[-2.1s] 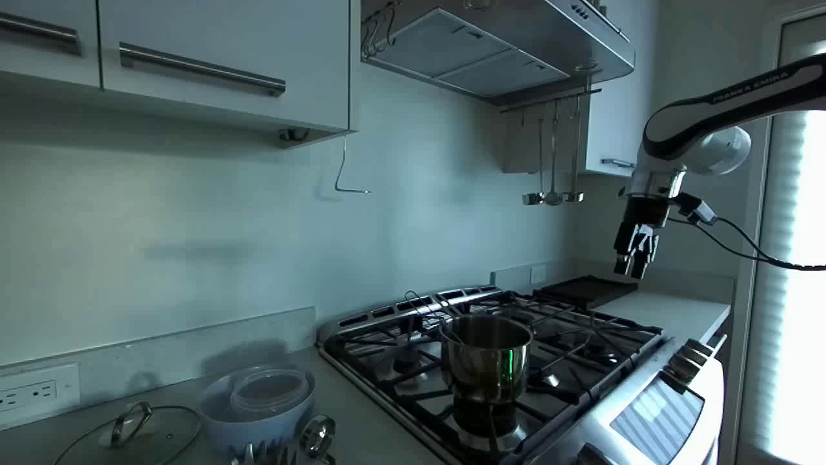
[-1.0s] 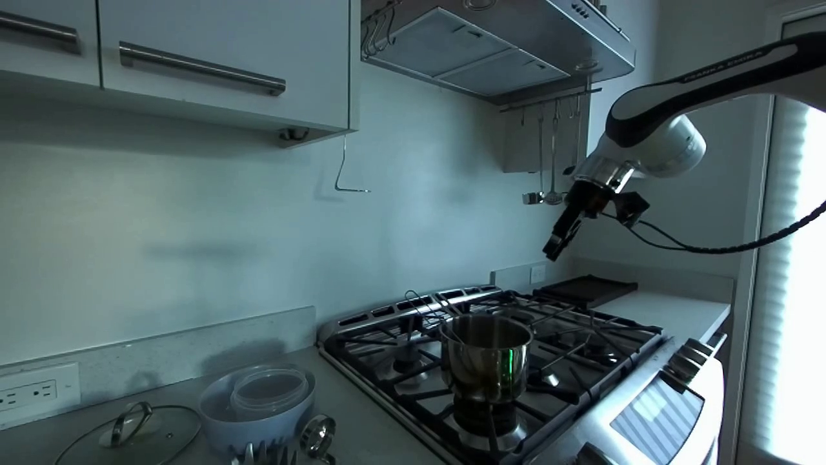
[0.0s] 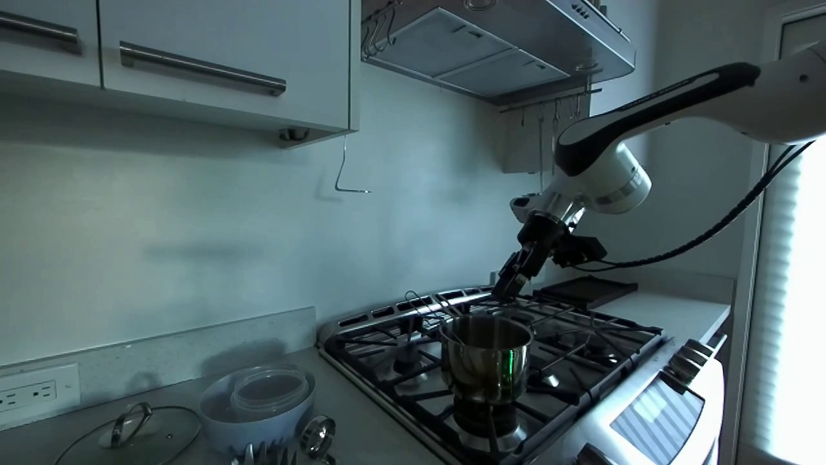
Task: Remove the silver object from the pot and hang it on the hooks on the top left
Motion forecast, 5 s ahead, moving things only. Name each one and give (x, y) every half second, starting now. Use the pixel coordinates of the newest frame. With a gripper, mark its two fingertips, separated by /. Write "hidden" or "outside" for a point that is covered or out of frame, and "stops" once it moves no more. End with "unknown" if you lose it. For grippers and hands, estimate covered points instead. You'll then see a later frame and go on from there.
silver wire utensil with loop handle: (452, 333) (452, 333) (452, 333) (452, 333) (452, 333) (452, 333) (450, 332) (448, 318) (447, 278) (447, 239) (444, 207)
gripper: (495, 296)/(510, 295) (490, 302)/(505, 302) (478, 318)/(490, 322) (467, 330)/(475, 338) (461, 340)/(464, 344) (459, 338)/(463, 345) (457, 346)/(457, 347) (453, 338)/(453, 338) (450, 305)/(450, 305) (451, 253)/(451, 253) (446, 204)/(446, 205)

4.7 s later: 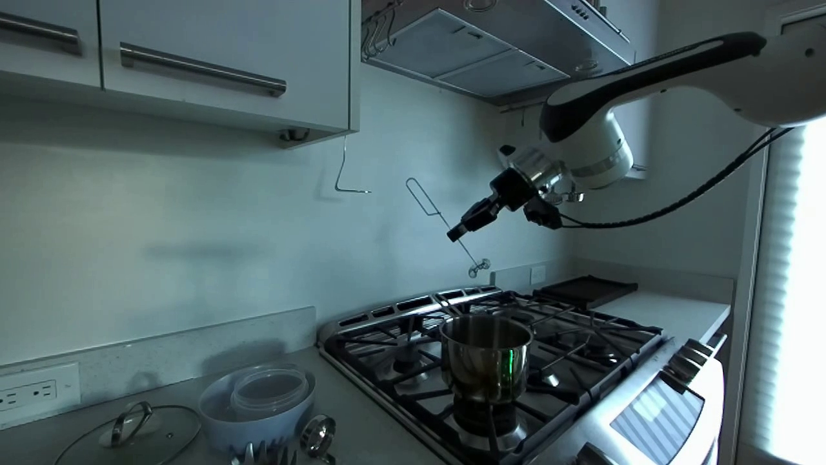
silver wire utensil with loop handle: (447, 226) (443, 197) (439, 168) (435, 137) (428, 112) (421, 98) (415, 93) (409, 87) (404, 89) (401, 94) (399, 99)
gripper: (449, 237)/(450, 238) (444, 189)/(444, 189) (440, 170)/(440, 170) (438, 151)/(438, 151) (425, 125)/(425, 125) (419, 112)/(419, 112) (412, 114)/(411, 115) (407, 107)/(407, 107) (401, 108)/(401, 108) (397, 114)/(397, 114) (395, 117)/(395, 118)

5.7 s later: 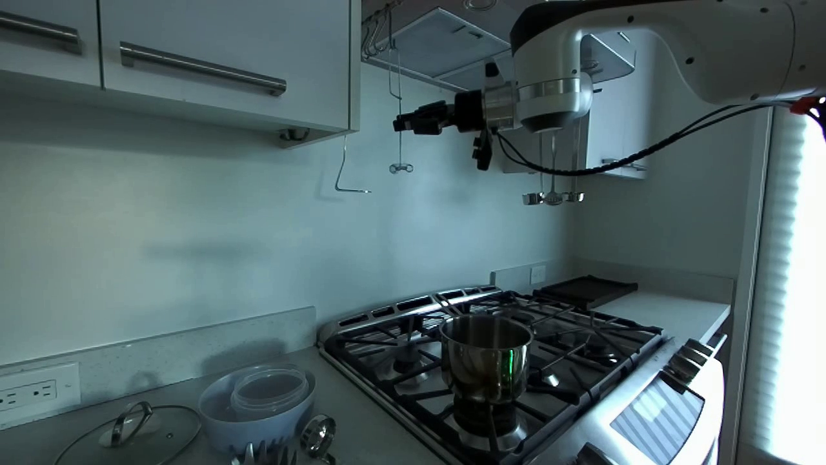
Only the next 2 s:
gripper: (397, 120)/(394, 125) (405, 123)/(399, 135) (422, 134)/(422, 143) (450, 131)/(460, 127) (483, 124)/(496, 110)

